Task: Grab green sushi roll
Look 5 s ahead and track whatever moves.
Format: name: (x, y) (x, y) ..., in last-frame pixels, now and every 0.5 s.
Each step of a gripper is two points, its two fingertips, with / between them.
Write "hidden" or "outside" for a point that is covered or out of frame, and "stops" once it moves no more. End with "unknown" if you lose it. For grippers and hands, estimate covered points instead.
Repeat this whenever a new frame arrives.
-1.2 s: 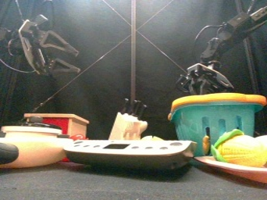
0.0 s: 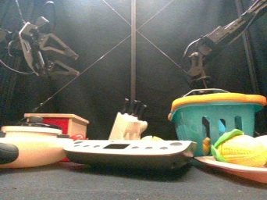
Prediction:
left gripper: (77, 57)/(79, 74) (77, 59)/(78, 75) (77, 60)/(78, 76) (76, 61)/(78, 76) (76, 62)/(77, 77) (76, 63)/(77, 79) (76, 64)/(77, 79) (75, 66)/(76, 81) stops
right gripper: (209, 145)/(233, 141) (208, 146)/(231, 142) (207, 145)/(226, 141) (201, 144)/(217, 140) (201, 145)/(217, 141) (202, 146)/(221, 142) (203, 144)/(222, 140) (205, 141)/(224, 136) (204, 145)/(225, 141) (203, 146)/(224, 143) (204, 149)/(223, 146)

